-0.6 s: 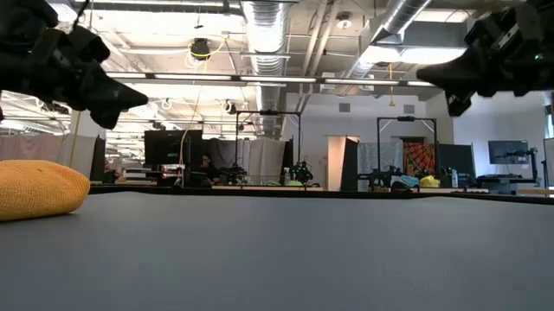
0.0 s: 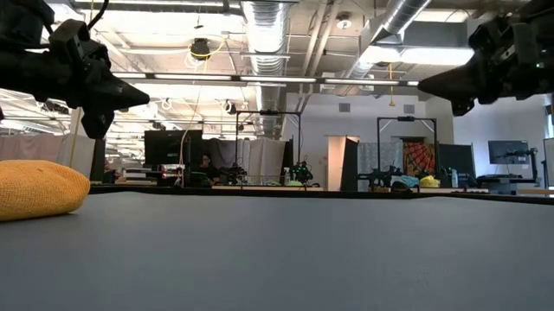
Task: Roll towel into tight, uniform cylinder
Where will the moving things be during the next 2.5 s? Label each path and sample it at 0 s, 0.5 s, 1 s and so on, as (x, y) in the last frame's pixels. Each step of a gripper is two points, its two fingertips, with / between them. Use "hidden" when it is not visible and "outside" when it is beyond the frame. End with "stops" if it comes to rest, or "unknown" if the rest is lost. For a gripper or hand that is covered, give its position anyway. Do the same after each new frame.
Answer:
right gripper: (418, 84)/(418, 86) (422, 106)/(422, 109) (426, 123)/(427, 125) stops

